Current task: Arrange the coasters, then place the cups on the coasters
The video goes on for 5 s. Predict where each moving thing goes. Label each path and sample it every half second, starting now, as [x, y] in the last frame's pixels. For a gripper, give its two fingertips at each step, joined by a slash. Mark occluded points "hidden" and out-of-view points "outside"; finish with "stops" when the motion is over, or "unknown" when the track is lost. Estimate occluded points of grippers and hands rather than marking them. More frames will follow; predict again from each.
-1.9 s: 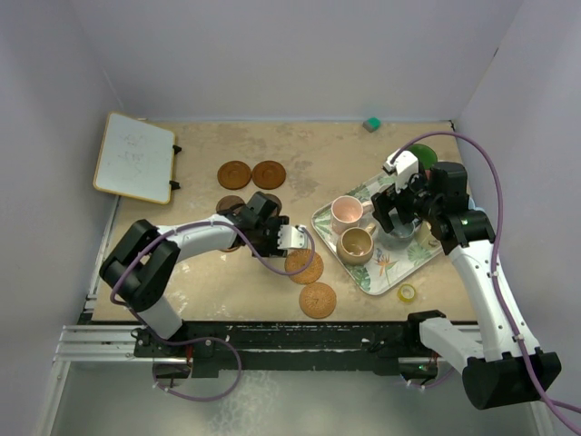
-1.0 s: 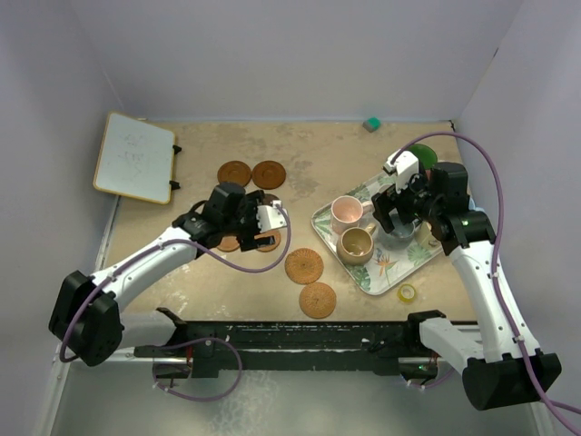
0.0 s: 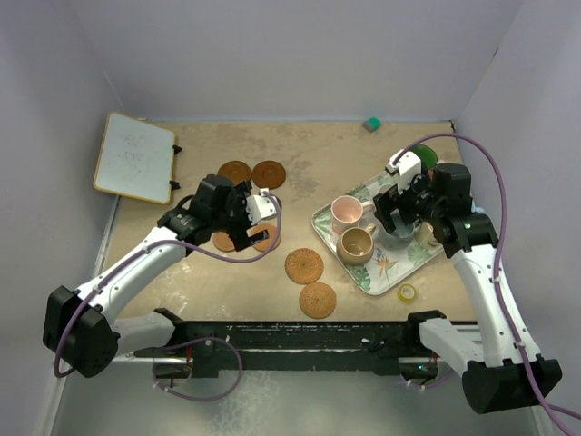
woven round coaster: [304, 266] [304, 266] [304, 266] [304, 266] [304, 266] [304, 266] [303, 267] [291, 271] [263, 279] [240, 279] [225, 277]
robot's left gripper: [248, 205]/[259, 237] [265, 222]/[270, 254] [276, 232]/[276, 265] [287, 246]/[282, 278] [304, 263]/[294, 292] [310, 242]/[307, 268] [309, 246]/[308, 269] [298, 255]/[295, 277] [273, 262]/[269, 283] [244, 260]/[241, 280] [234, 258]/[230, 278]

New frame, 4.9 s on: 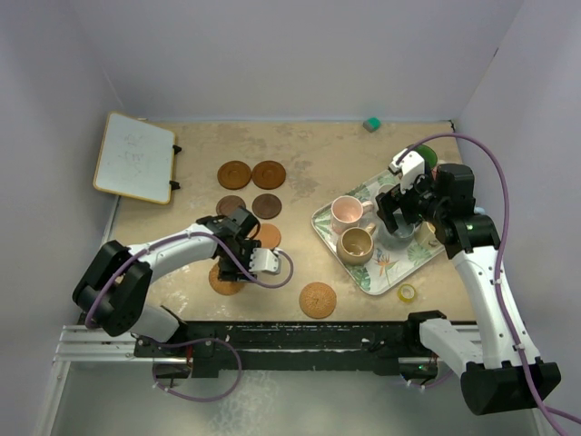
woven round coaster: [318, 300] [318, 300] [318, 300] [318, 300] [318, 300] [314, 298] [290, 286] [273, 278] [269, 276] stops
robot's left gripper: [236, 259]/[233, 279] [231, 258]/[228, 278] [256, 244]/[253, 267] [309, 261]/[302, 284] [324, 274]/[320, 296] [322, 275]/[318, 297] [296, 261]/[293, 282] [273, 253]/[271, 273] [268, 251]/[266, 271] stops

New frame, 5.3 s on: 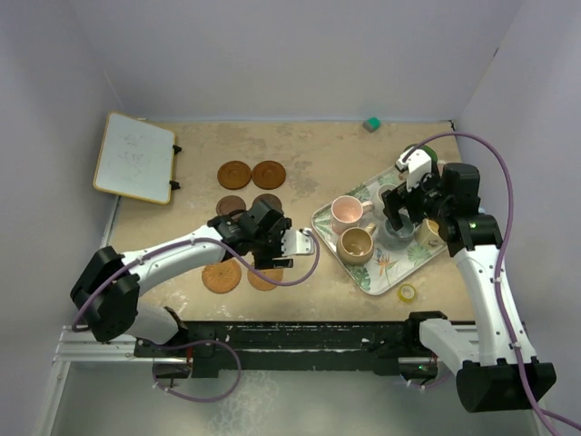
pale pink mug: [348, 213] [348, 213] [348, 213] [348, 214] [346, 215] [338, 216] [336, 210] [327, 189] [319, 175] stops
robot's left gripper: [275, 238]/[275, 262] [270, 207]/[280, 238] [234, 188]/[254, 216] [204, 179]/[230, 202] [198, 178]/[224, 200] [196, 179]/[222, 201] [190, 179]/[219, 198] [202, 175]/[230, 191] [254, 160]/[281, 173] [284, 159]/[309, 163] [294, 168]/[312, 170]
robot's right gripper: [385, 209]/[413, 189] [388, 207]/[417, 188] [379, 200]/[402, 181] [351, 200]/[362, 180] [342, 209]/[345, 196] [336, 206]/[336, 204] [336, 203]/[337, 201] [334, 179]/[335, 177] [325, 173]/[327, 172] [330, 173]/[332, 173] [333, 176]/[335, 176]

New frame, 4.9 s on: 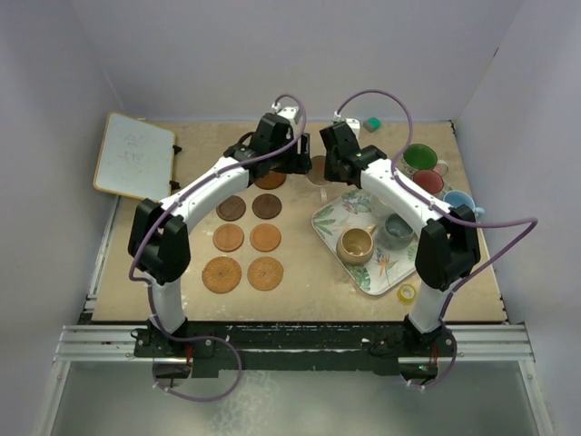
pale pink mug: [320, 172] [320, 173] [313, 173] [306, 173] [260, 158] [236, 161] [235, 168] stops
robot's left gripper: [290, 164]/[311, 166] [306, 173]/[315, 173] [307, 179]/[310, 179] [299, 176]/[301, 176] [253, 156]/[255, 157] [226, 153]/[228, 154] [231, 159]/[233, 160] [228, 157]/[229, 158] stops
robot's right gripper: [332, 174]/[334, 174] [333, 176]/[335, 176] [328, 177]/[330, 177] [317, 169]/[321, 169] [309, 176]/[322, 173] [319, 189]/[336, 176] [348, 203]/[365, 187] [346, 209]/[363, 192] stops

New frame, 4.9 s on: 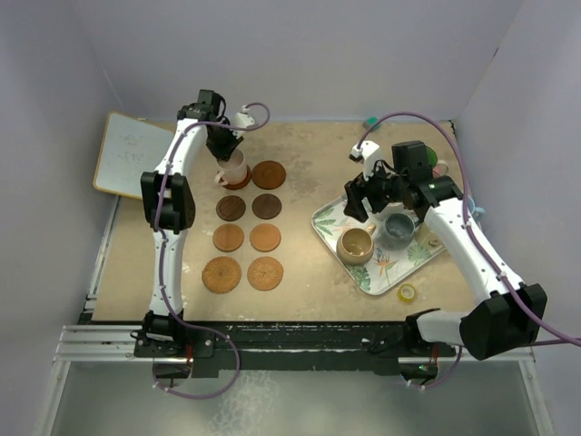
robot's left gripper: [228, 157]/[230, 160] [226, 149]/[232, 157] [213, 126]/[225, 140] [211, 163]/[227, 179] [208, 162]/[225, 179] [203, 161]/[220, 179] [207, 161]/[223, 179] [209, 156]/[228, 174] [207, 169]/[226, 187] stops
robot's right gripper: [345, 211]/[362, 194] [345, 211]/[362, 194] [345, 211]/[362, 194] [345, 211]/[362, 194] [346, 212]/[363, 194] [347, 211]/[365, 194] [356, 209]/[375, 191] [365, 216]/[382, 196] [359, 224]/[369, 201] [346, 242]/[348, 221] [346, 232]/[347, 227]

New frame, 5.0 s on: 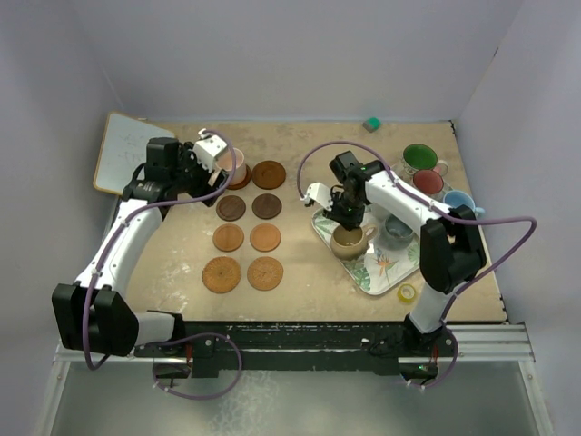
tan rounded mug: [350, 242] [347, 230] [349, 216] [346, 217] [344, 219] [344, 219] [344, 219] [345, 213] stops
robot's right gripper: [347, 230]/[347, 226] [353, 218]/[354, 216] [361, 206]/[362, 205] [358, 208]/[360, 208] [345, 214]/[362, 202] [339, 214]/[349, 196] [345, 216]/[348, 205] [347, 211]/[348, 210] [351, 189]/[353, 188] [353, 185]/[355, 184] [357, 199]/[359, 198]

